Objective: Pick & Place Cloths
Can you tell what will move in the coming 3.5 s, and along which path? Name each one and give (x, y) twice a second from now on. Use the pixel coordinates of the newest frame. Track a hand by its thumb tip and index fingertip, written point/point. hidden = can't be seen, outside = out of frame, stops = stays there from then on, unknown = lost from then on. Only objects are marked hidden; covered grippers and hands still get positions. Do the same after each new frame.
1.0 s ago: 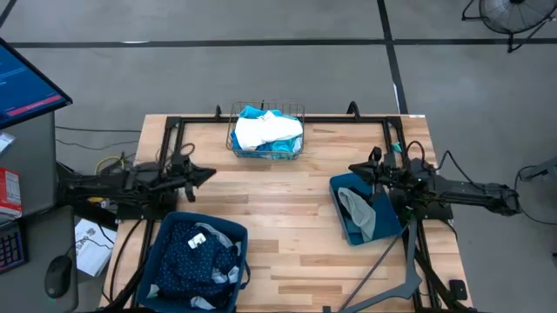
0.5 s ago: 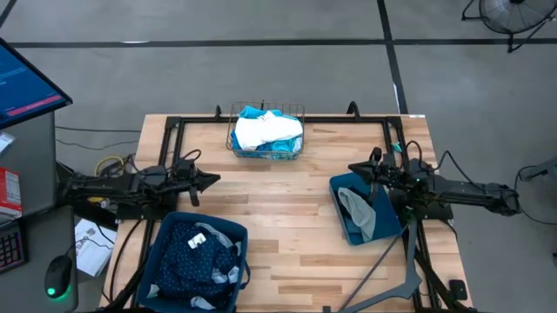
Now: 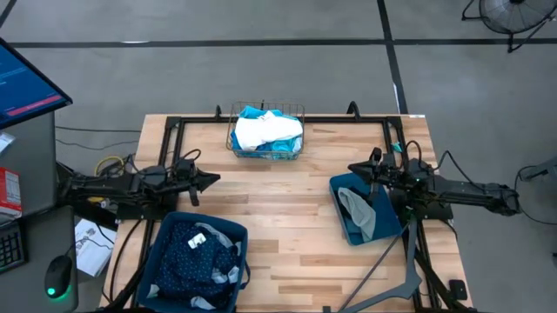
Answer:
human hand: outside outside outside outside (1, 308)/(17, 302) (20, 291)/(36, 291) (39, 275)/(55, 279) (54, 262)/(71, 270)

